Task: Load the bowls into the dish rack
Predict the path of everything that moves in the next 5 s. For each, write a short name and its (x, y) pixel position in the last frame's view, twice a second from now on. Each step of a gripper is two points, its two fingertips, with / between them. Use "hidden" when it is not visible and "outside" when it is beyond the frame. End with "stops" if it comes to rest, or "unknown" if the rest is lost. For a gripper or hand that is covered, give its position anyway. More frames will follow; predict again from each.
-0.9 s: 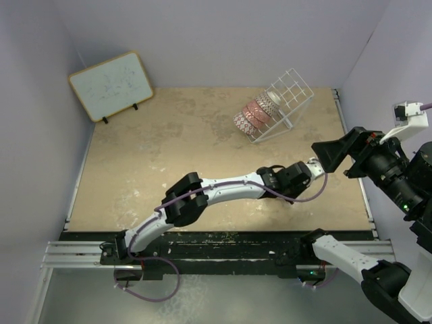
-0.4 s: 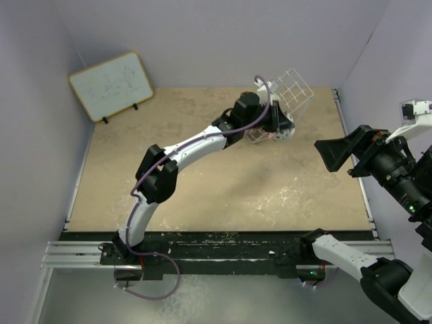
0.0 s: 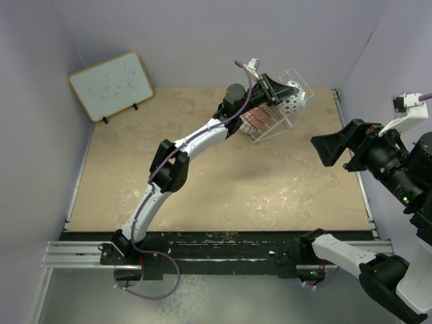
white bowl with dark dots: (292, 98) (284, 86) (274, 75) (272, 82) (272, 86) (276, 89) (277, 92) (277, 94) (276, 96) stops
robot's left gripper: (297, 91)/(297, 90) (283, 75)/(283, 75) (270, 64)/(270, 63) (266, 67)/(266, 66) (269, 75)/(268, 74) (272, 78)/(272, 77) (275, 82)/(275, 81) (275, 85)/(275, 81) (273, 88)/(273, 83) (271, 91)/(272, 85) (262, 92)/(265, 80)

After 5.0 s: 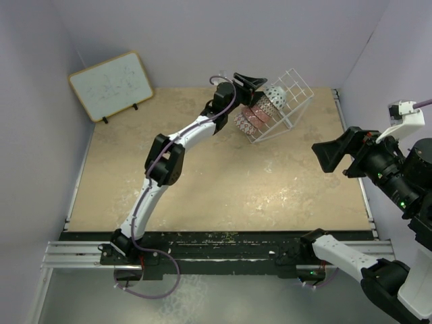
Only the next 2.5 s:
robot's left gripper: (262, 92)/(264, 80) (251, 92)/(255, 75) (231, 94)/(246, 85) (179, 115)/(203, 114) (150, 137)/(176, 135) (147, 138)/(173, 136)
robot's right gripper: (314, 141)/(343, 142) (314, 141)/(343, 141) (308, 141)/(337, 142) (292, 146)/(319, 146) (279, 143)/(305, 144) (280, 144)/(305, 144)

